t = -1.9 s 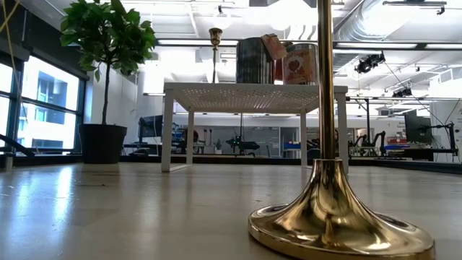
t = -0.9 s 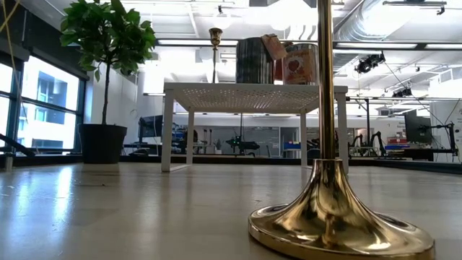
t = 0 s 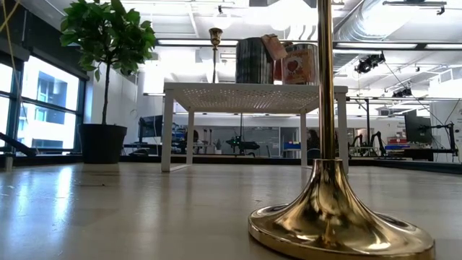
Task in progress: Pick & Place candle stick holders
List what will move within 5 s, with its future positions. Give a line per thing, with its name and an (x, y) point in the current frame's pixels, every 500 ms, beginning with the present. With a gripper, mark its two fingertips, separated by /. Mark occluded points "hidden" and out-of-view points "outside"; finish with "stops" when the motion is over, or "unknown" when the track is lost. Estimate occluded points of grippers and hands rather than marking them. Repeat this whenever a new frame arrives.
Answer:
brass candlestick holder: (331, 152) (331, 152) (331, 152) (331, 152) (331, 152) (331, 152) (331, 151) (329, 149) (318, 141) (306, 132) (303, 127)

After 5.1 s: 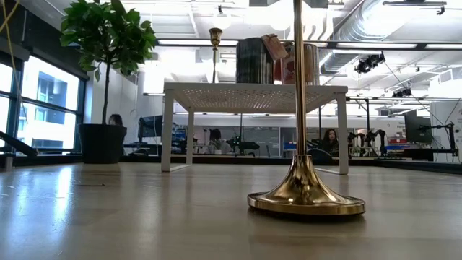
brass candlestick holder: (302, 126) (299, 128) (300, 125) (298, 121) (280, 120) hidden hidden hidden (244, 22) (244, 37) (243, 48)
robot's left gripper: outside outside outside outside outside outside outside outside outside outside (251, 21)/(253, 17)

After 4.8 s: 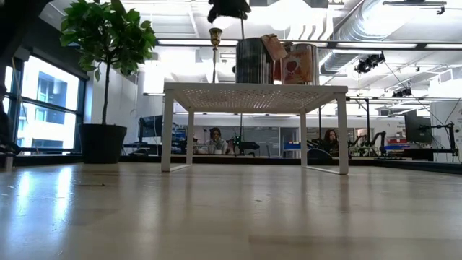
brass candlestick holder: (243, 44) (243, 52) (243, 57) (244, 58) stops
robot's left gripper: (248, 10)/(250, 6) (250, 22)/(253, 18) (250, 35)/(253, 31) (252, 37)/(255, 33) (254, 36)/(257, 32) (260, 44)/(263, 40) (257, 48)/(259, 44) (252, 46)/(257, 38) (251, 42)/(257, 34) (250, 42)/(255, 34) (244, 38)/(249, 29)

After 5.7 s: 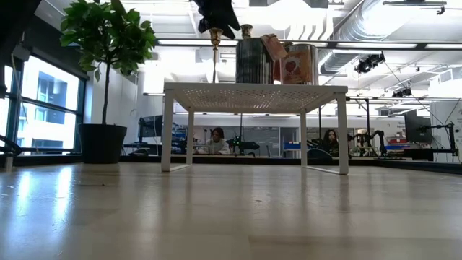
robot's left gripper: (235, 31)/(240, 23) (215, 13)/(219, 3) outside outside outside outside outside outside outside outside outside

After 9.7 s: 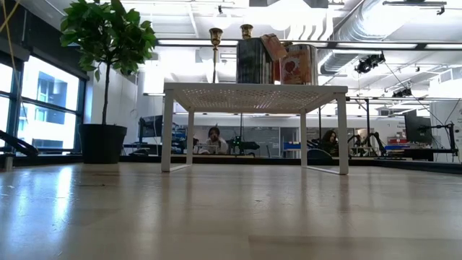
ribbed silver candle jar with tag: hidden (1, 119) (4, 114) (6, 107) (9, 101) (10, 75) (32, 41) (98, 45) (155, 29) (181, 29) (187, 44)
robot's left gripper: outside outside outside outside outside outside outside outside outside (174, 4)/outside (180, 20)/(187, 13)

